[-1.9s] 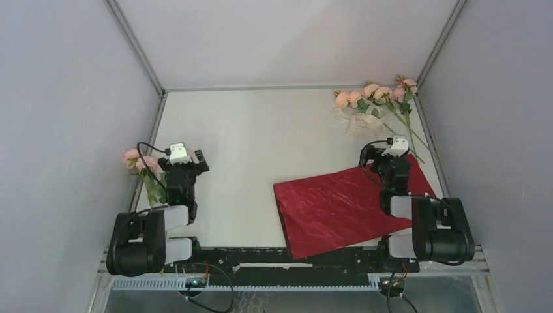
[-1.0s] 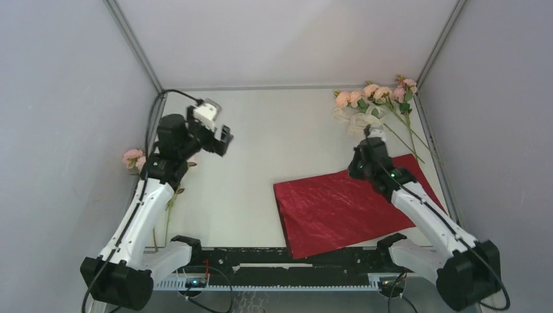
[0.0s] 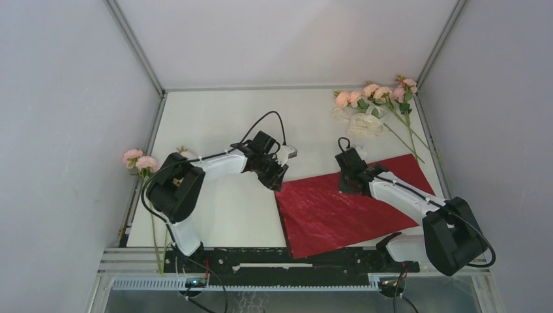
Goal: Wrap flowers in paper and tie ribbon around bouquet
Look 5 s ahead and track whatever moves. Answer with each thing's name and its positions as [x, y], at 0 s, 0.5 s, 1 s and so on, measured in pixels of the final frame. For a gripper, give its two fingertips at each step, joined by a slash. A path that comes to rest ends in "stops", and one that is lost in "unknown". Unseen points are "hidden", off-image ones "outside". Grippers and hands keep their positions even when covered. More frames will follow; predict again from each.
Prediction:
dark red wrapping paper: [350, 206] [305, 185] [277, 171] [275, 166] [273, 161] [271, 157] [268, 156] stops
robot's left gripper: [278, 188]/[281, 190] [247, 172]/[247, 172] [209, 186]/[209, 186] [211, 186]/[211, 186] [212, 186]/[212, 186] [214, 187]/[214, 187] [198, 162]/[217, 173] [237, 165]/[249, 186] [244, 162]/[250, 168] [243, 156]/[247, 161] [244, 162]/[250, 171]
robot's right gripper: [345, 189]/[345, 189] [343, 185]/[343, 185] [318, 175]/[328, 178] [309, 166]/[317, 171] [302, 156]/[305, 158] [296, 154]/[296, 154] [291, 150]/[291, 150] [279, 142]/[279, 142] stops

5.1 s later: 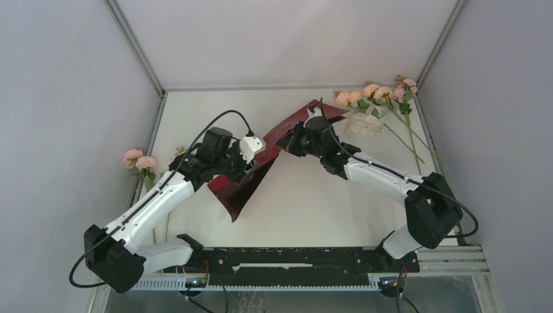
dark red wrapping paper: [266, 156] [266, 156] [266, 161] [264, 164] [264, 164] [268, 163] [278, 167] [280, 168] [277, 167] [271, 158] [273, 152]
robot's left gripper: [244, 165]/[251, 175] [244, 173]/[252, 185] [243, 174]/[252, 191] [251, 180]/[260, 196] [259, 188]/[259, 188] [265, 178]/[265, 178] [270, 176]/[270, 176] [267, 174]/[267, 174] [262, 167]/[262, 167] [226, 145]/[226, 145] [197, 140]/[197, 140]
robot's right gripper: [276, 144]/[276, 144] [277, 145]/[277, 145] [278, 145]/[278, 145] [279, 145]/[279, 145] [281, 144]/[281, 144] [297, 164]/[309, 166] [295, 173]/[309, 177] [305, 167]/[318, 175] [307, 157]/[318, 165] [313, 160]/[313, 160] [334, 178]/[334, 178]

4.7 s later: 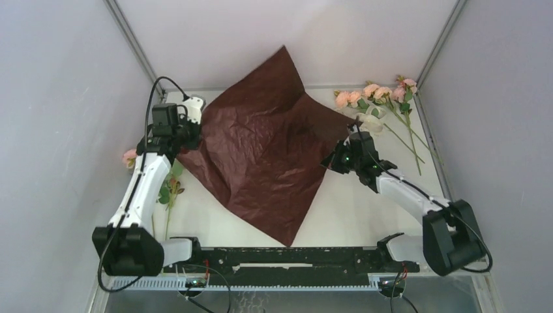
dark red wrapping paper: [268, 149] [278, 156] [282, 164] stops
pale pink flower stem: [175, 192] [175, 192] [175, 192] [175, 192] [175, 192] [164, 148] [178, 122] [213, 111] [264, 123] [274, 138] [272, 142]
robot's left gripper: [199, 137]/[199, 137] [202, 141]/[202, 141] [192, 143]/[213, 151] [151, 186]/[173, 192] [162, 206]/[170, 208] [168, 194]/[168, 194] [204, 122]/[204, 122] [228, 129]/[228, 130] [154, 166]/[179, 168] [134, 207]/[153, 207] [151, 198]/[151, 198]
robot's right gripper: [322, 163]/[322, 163] [343, 175]/[351, 179] [357, 165]/[366, 169] [334, 166]/[344, 169] [329, 168]/[340, 169] [330, 167]/[341, 168] [246, 162]/[261, 150] [219, 152]/[219, 152] [281, 145]/[281, 145] [279, 154]/[288, 153] [275, 152]/[284, 150]

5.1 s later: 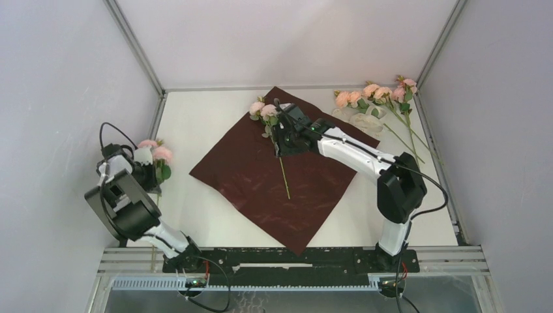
dark red wrapping paper: [283, 167] [283, 167] [283, 167] [283, 167] [283, 167] [283, 168] [277, 171] stops
pink flower stem: [156, 195] [194, 150] [230, 115] [255, 126] [279, 138] [289, 143] [283, 145] stops
robot's left gripper: [160, 191]/[160, 191] [205, 126]/[205, 126] [223, 123]/[237, 126] [189, 174]/[208, 165] [211, 196]/[226, 183] [223, 193]/[227, 189] [210, 185]/[210, 185] [188, 192]/[200, 181] [208, 170]/[214, 168] [195, 178]/[203, 177] [188, 161]/[208, 159]
robot's right gripper: [276, 154]/[286, 152] [227, 170]/[241, 157] [233, 148]/[233, 148] [287, 150]/[290, 150] [289, 151]/[303, 149] [304, 166]/[318, 164] [316, 165]/[331, 165] [316, 160]/[327, 161] [332, 168]/[332, 168] [340, 166]/[340, 166] [383, 132]/[389, 134]

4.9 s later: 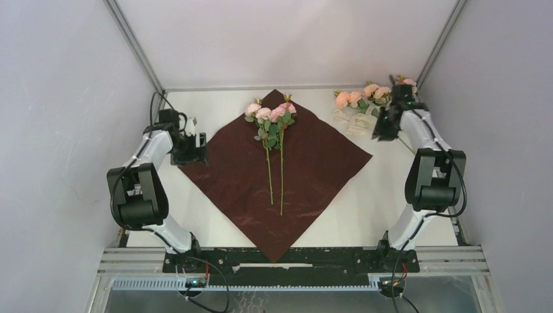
peach flower stem: [373, 118] [373, 118] [371, 118] [375, 120] [380, 125] [383, 133] [386, 141] [387, 144] [394, 124] [378, 100] [271, 138]
robot's right gripper: [375, 138]/[379, 140] [394, 137]/[406, 139] [388, 138]/[393, 138] [385, 137]/[386, 137] [391, 132]/[391, 132] [388, 116]/[388, 116] [388, 138]/[397, 141] [385, 140]/[394, 143] [394, 137]/[394, 137] [382, 90]/[382, 90] [266, 131]/[266, 131]

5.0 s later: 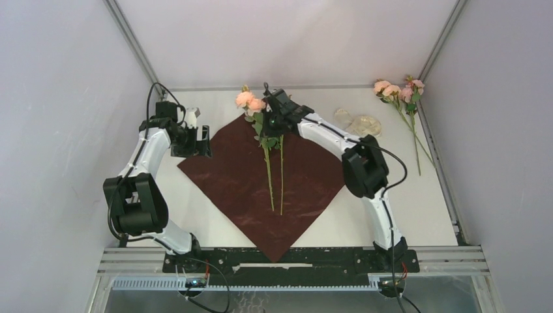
peach flower stem: [261, 141] [257, 154] stops
peach flower stem: [403, 116] [403, 116] [403, 116] [403, 116] [403, 116] [403, 117] [403, 117] [402, 119] [386, 92] [289, 115] [259, 136]
robot's right gripper: [265, 134]/[265, 134] [288, 119]/[299, 118] [418, 122]/[433, 129] [402, 113]/[416, 115] [394, 120]/[401, 120] [394, 121]/[404, 122] [399, 122]/[412, 123] [403, 125]/[403, 125] [389, 104]/[389, 104] [272, 105]/[272, 105] [263, 141]/[273, 141]

